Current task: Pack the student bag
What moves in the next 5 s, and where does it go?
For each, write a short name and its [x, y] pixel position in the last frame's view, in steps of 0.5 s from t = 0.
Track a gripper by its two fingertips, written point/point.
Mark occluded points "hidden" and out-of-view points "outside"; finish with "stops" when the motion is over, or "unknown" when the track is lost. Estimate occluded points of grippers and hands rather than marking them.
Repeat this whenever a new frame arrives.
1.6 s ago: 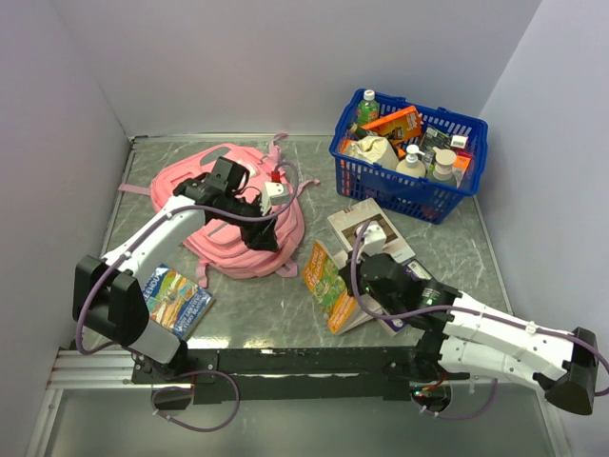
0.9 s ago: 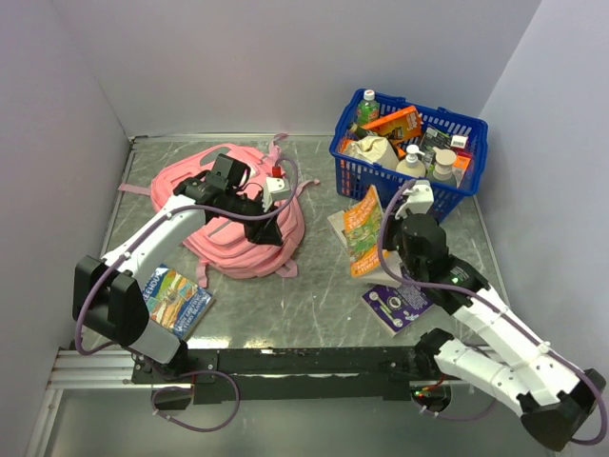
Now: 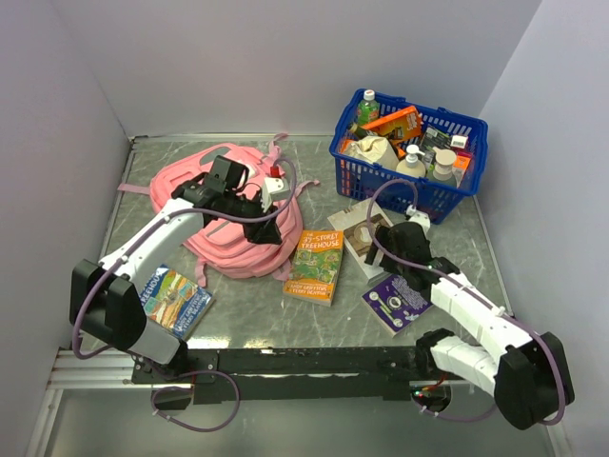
pink backpack: [229, 209] [229, 209] [229, 209] [225, 208] [225, 207] [225, 206] [230, 203] [233, 210] [230, 214] [219, 206] [215, 200]
orange Treehouse book: [315, 267] [315, 267] [314, 267] [307, 270] [308, 275] [310, 275] [290, 255] [268, 230] hidden hidden hidden
robot's left gripper: [281, 236]/[282, 242] [279, 238]/[281, 244] [278, 243]/[280, 249] [274, 246]/[276, 253] [254, 244]/[258, 252] [255, 238]/[255, 238] [245, 199]/[245, 199] [248, 212]/[248, 212] [251, 207]/[251, 207] [238, 202]/[238, 202] [236, 193]/[236, 193]
robot's right gripper: [368, 254]/[397, 263] [327, 270]/[352, 277] [314, 257]/[339, 266] [318, 258]/[321, 259] [320, 263]/[324, 265] [320, 261]/[325, 261] [293, 232]/[297, 233] [275, 211]/[279, 214] [249, 188]/[256, 193] [269, 221]/[294, 221] [229, 285]/[247, 268]

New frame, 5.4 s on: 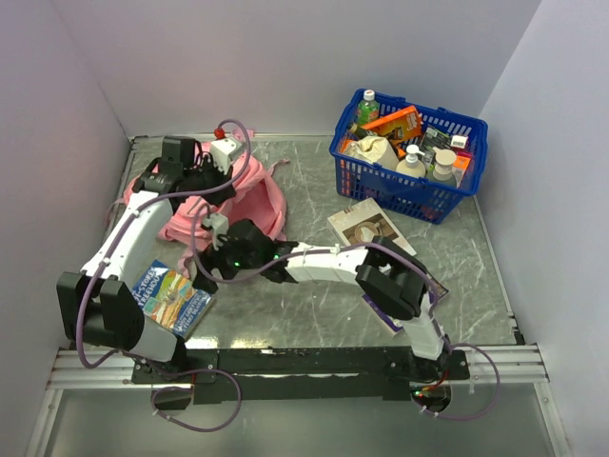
blue Treehouse book: [171, 300] [171, 299] [172, 299] [193, 295] [251, 292] [281, 292] [285, 292] [272, 290] [280, 300] [300, 274] [287, 227]
robot's right gripper: [193, 286]/[210, 267] [199, 301]/[215, 286] [207, 296]/[209, 294] [221, 294]/[221, 294] [294, 287]/[294, 287] [312, 287]/[340, 278] [282, 276]/[307, 262] [282, 277]/[289, 274] [287, 278]/[287, 278] [314, 261]/[314, 261] [306, 208]/[306, 208]

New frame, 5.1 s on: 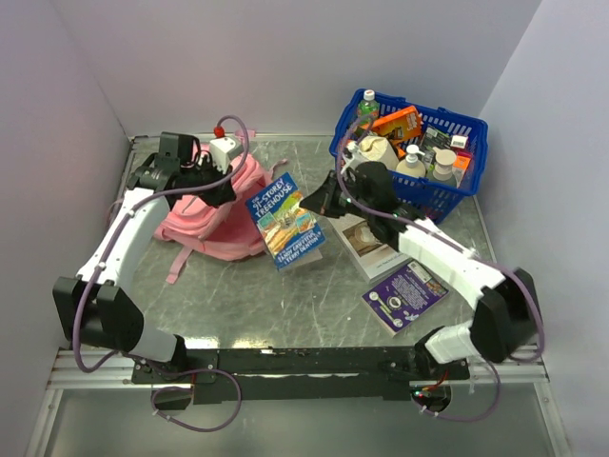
pink backpack: [217, 205] [226, 220] stops
blue Treehouse book: [285, 222] [277, 219] [247, 215] [236, 214] stops
white book with coffee cup cover: [371, 239] [371, 239] [371, 239] [371, 239] [371, 239] [371, 239] [371, 239] [371, 239] [371, 239] [364, 236] [339, 231]
robot's left gripper: [237, 197]/[237, 197] [244, 209]/[244, 209] stops
robot's right gripper: [302, 203]/[302, 203] [293, 202]/[293, 202] [265, 197]/[265, 197] [243, 199]/[264, 214] [333, 213]/[353, 230] [395, 239]/[414, 261] [410, 245]/[425, 267] [405, 242]/[413, 257] [411, 245]/[414, 251] [406, 247]/[406, 247] [373, 234]/[373, 234]

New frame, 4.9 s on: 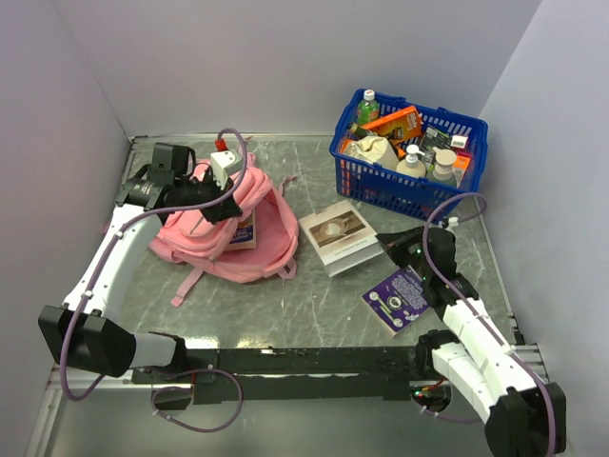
white book with coffee cup cover: [341, 236] [329, 202] [317, 191] [300, 206] [282, 218] [260, 222] [239, 226] [233, 228] stops
purple book: [404, 297] [404, 297] [404, 297] [404, 297] [404, 297] [404, 297] [404, 297] [404, 297] [404, 297] [398, 291] [379, 275]
robot's left gripper: [243, 213]/[243, 213] [242, 212]/[242, 212] [242, 211]/[242, 211] [234, 198]/[234, 198] [239, 206]/[239, 206] stops
robot's right gripper: [378, 235]/[378, 235] [361, 215]/[361, 215] [357, 186]/[357, 186] [348, 203]/[348, 203] [309, 204]/[309, 204] [264, 182]/[264, 182] [263, 226]/[285, 239] [379, 238]/[395, 265] [403, 286]/[421, 315] [396, 303]/[409, 326] [377, 292]/[384, 301]

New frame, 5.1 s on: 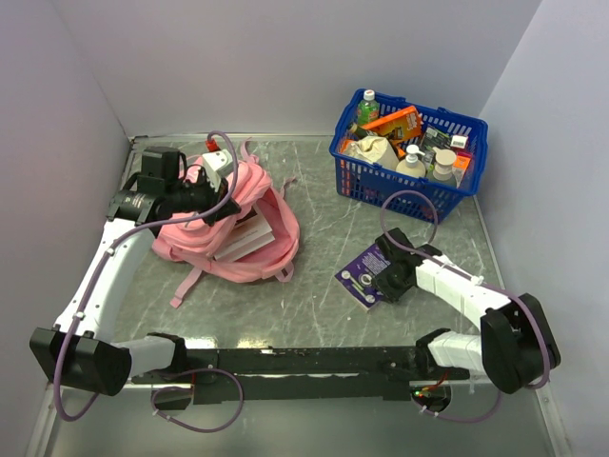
purple book: [376, 272] [368, 266] [348, 247] [298, 221] [262, 222] [240, 215] [237, 214] [237, 214] [232, 215] [226, 216] [225, 217]
robot's right gripper: [376, 292]/[381, 299] [376, 283]/[376, 283] [363, 239]/[363, 239] [308, 200]/[308, 200] [267, 206]/[267, 206] [253, 226]/[253, 226] [272, 221]/[277, 223] [273, 208]/[273, 208] [247, 219]/[247, 219] [262, 212]/[262, 212] [252, 204]/[252, 204]

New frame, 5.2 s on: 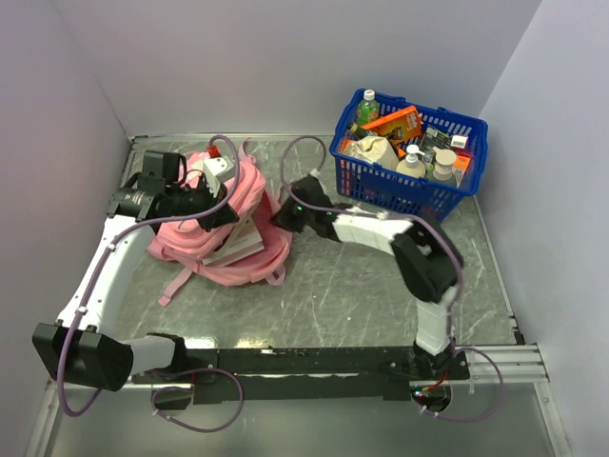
white book with coffee cup cover: [226, 232] [238, 236] [229, 233] hidden hidden hidden hidden hidden hidden hidden hidden
robot's left gripper: [240, 218]/[240, 218] [256, 222]/[256, 222] [257, 222]/[257, 222] [256, 223]/[256, 223] [282, 217]/[282, 218] [240, 196]/[244, 203] [221, 212]/[224, 219] [209, 208]/[213, 215] [202, 208]/[205, 215] [228, 262]/[229, 271] [241, 261]/[244, 272]
robot's right gripper: [271, 219]/[274, 221] [282, 240]/[282, 240] [260, 248]/[260, 248] [249, 238]/[250, 238] [294, 254]/[319, 253] [257, 291]/[274, 283] [238, 285]/[253, 276] [241, 277]/[256, 269] [251, 274]/[251, 274] [260, 280]/[260, 280] [264, 284]/[264, 284]

